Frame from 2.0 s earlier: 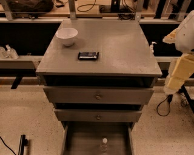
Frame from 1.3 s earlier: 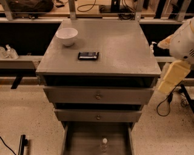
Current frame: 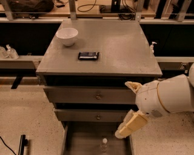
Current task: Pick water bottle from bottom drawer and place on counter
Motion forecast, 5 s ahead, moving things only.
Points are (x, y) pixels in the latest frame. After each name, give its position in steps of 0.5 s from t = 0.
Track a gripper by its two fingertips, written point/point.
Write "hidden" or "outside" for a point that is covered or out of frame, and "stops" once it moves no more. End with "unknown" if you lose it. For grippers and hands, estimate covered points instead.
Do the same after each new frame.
robot gripper: (125, 83)/(117, 136) (125, 98)/(112, 146) (128, 108)/(110, 150) (131, 114)/(110, 151) (134, 121)/(111, 153) (133, 124)/(112, 154) (132, 121)/(112, 151) (134, 120)/(119, 149) (132, 122)/(119, 151) (127, 124)/(117, 153) (117, 130)/(115, 154)

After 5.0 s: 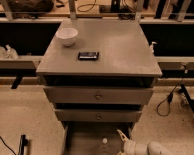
clear plastic water bottle: (104, 147) (104, 147) (104, 147) (104, 147) (104, 147) (104, 146) (104, 145) (115, 139) (124, 131) (125, 131) (134, 130)
robot gripper: (117, 130)/(115, 154) (115, 130)/(111, 154) (113, 130)/(107, 154) (108, 133)/(101, 150) (105, 134)/(99, 148) (104, 135)/(99, 146) (103, 136)/(100, 144) (114, 131)/(112, 141) (123, 124)/(123, 134) (124, 124)/(124, 135) (130, 122)/(132, 134)

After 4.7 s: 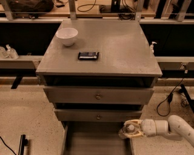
clear plastic water bottle: (126, 131) (137, 129) (149, 115) (157, 101) (157, 98) (155, 79) (146, 59) (137, 41) (138, 39) (142, 42) (142, 44)
robot gripper: (124, 124)/(125, 135) (134, 120)/(136, 133) (145, 106)/(149, 121) (154, 92)/(157, 107) (153, 88)/(157, 103) (151, 67)/(155, 81) (142, 45)/(147, 57) (134, 26)/(137, 37) (135, 24)/(138, 34) (139, 26)/(140, 36) (140, 28)/(140, 38)

